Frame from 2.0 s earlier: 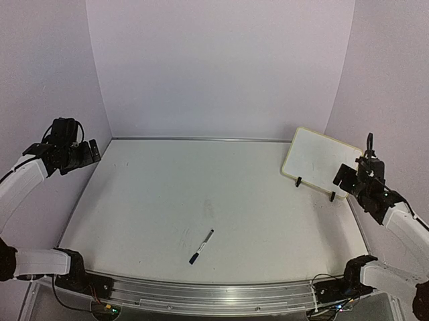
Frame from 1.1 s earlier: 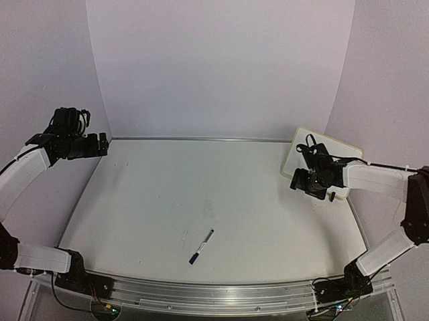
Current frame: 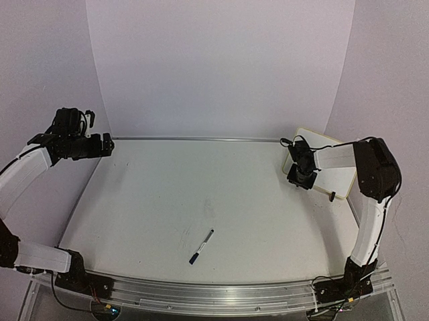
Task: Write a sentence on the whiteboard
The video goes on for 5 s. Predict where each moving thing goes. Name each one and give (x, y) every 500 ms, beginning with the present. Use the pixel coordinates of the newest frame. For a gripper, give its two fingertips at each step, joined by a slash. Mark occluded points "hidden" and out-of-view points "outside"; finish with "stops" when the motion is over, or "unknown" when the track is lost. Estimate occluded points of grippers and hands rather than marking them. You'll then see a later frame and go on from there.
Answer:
yellow-framed whiteboard: (322, 162) (319, 163) (317, 164) (308, 166) (270, 171) (243, 177) stops
left gripper: (113, 144)/(113, 147) (115, 145)/(115, 148) (117, 146)/(117, 149) (119, 147)/(119, 150) (120, 147)/(120, 150) (120, 147)/(120, 150) (121, 148)/(121, 151) (149, 167)/(149, 170) (188, 242)/(189, 249) (198, 250)/(197, 260) (197, 252)/(200, 260)
right gripper: (297, 178)/(294, 183) (295, 180)/(291, 185) (292, 183)/(289, 187) (284, 187)/(281, 192) (250, 199)/(249, 205) (231, 209)/(230, 215) (227, 209)/(227, 219) (241, 199)/(242, 207) (268, 194)/(267, 199) stops

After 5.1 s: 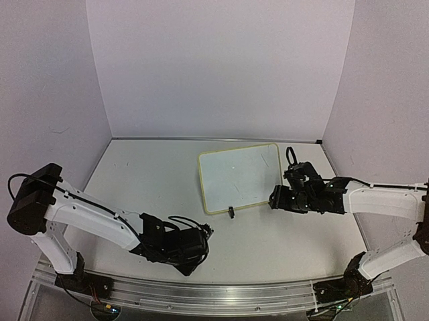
white marker pen: (203, 245) (203, 245) (203, 245) (204, 244) (210, 238) (219, 232) (227, 235) (231, 236) (233, 237) (233, 235) (231, 192)
dark blue marker cap: hidden hidden hidden hidden hidden (203, 244) (210, 245) (213, 246) (216, 247) (215, 244) (209, 192)
left gripper: (197, 252)/(200, 260) (194, 254)/(199, 260) (193, 255)/(198, 259) (193, 255)/(197, 259) (196, 250)/(198, 254) (202, 244)/(203, 248) (207, 245)/(208, 249) (210, 246)/(211, 250) (213, 246)/(214, 251) (213, 244)/(214, 248) (212, 191)/(212, 196)
right gripper: (271, 196)/(270, 201) (271, 197)/(271, 201) (271, 197)/(271, 202) (271, 198)/(270, 203) (262, 202)/(262, 207) (248, 211)/(249, 216) (235, 223)/(237, 228) (230, 229)/(233, 234) (230, 234)/(232, 238) (229, 233)/(231, 237) (228, 189)/(228, 193)

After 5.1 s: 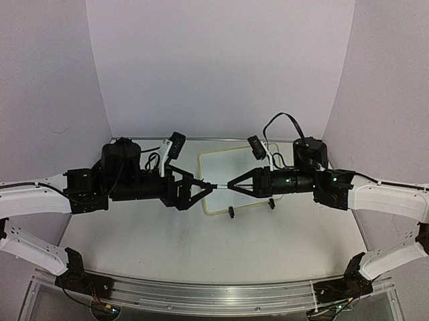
white marker pen: (231, 187) (226, 180) (221, 174) (221, 173) (221, 175) (221, 175) (221, 176) (229, 177) (253, 174) (267, 178) (267, 185)
dark blue marker cap: (208, 186) (202, 178) (197, 170) (196, 170) (197, 171) (197, 171) (197, 172) (190, 169) (172, 164) (166, 185) hidden
left gripper: (212, 185)/(212, 189) (209, 176)/(209, 181) (205, 168)/(205, 172) (204, 167)/(204, 171) (204, 167)/(204, 172) (204, 167)/(204, 172) (204, 168)/(204, 173) (197, 165)/(197, 169) (178, 160)/(178, 164) (173, 196)/(172, 200) (174, 227)/(173, 231)
right gripper: (228, 183)/(228, 187) (223, 176)/(223, 181) (218, 170)/(218, 174) (218, 170)/(218, 174) (215, 174)/(215, 178) (215, 173)/(215, 177) (215, 173)/(215, 178) (223, 175)/(223, 179) (248, 171)/(248, 175) (260, 175)/(260, 179) (260, 182)/(260, 186)

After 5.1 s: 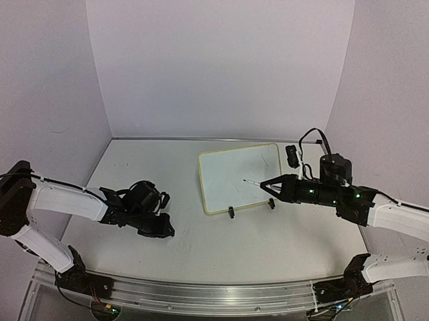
white marker pen: (267, 186) (267, 187) (266, 187) (265, 188) (252, 182) (241, 176) (235, 172) (230, 169) (225, 166) stops
left gripper: (174, 231)/(173, 235) (178, 232)/(173, 238) (182, 217)/(177, 223) (191, 179)/(190, 183) (201, 171)/(201, 175) (203, 173)/(202, 177) stops
right gripper: (260, 183)/(260, 187) (259, 185)/(259, 189) (259, 184)/(259, 188) (257, 184)/(257, 188) (245, 180)/(245, 184) (234, 174)/(234, 177) (227, 170)/(227, 173) (222, 167)/(222, 170) (218, 164)/(218, 167) stops

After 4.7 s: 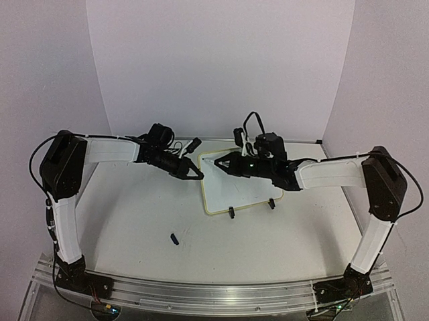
white marker pen: (222, 163) (223, 169) (224, 172) (226, 168) (227, 166) (226, 166) (225, 170) (226, 175) (227, 180) (228, 180) (229, 176)
right gripper: (214, 160)/(214, 164) (216, 166)/(216, 169) (217, 170)/(217, 173) (218, 166)/(218, 169) (219, 163)/(219, 167) (219, 164)/(219, 168) (217, 168)/(217, 172) (219, 173)/(219, 176) (220, 178)/(220, 181) (221, 178)/(221, 181) (221, 174)/(221, 177)

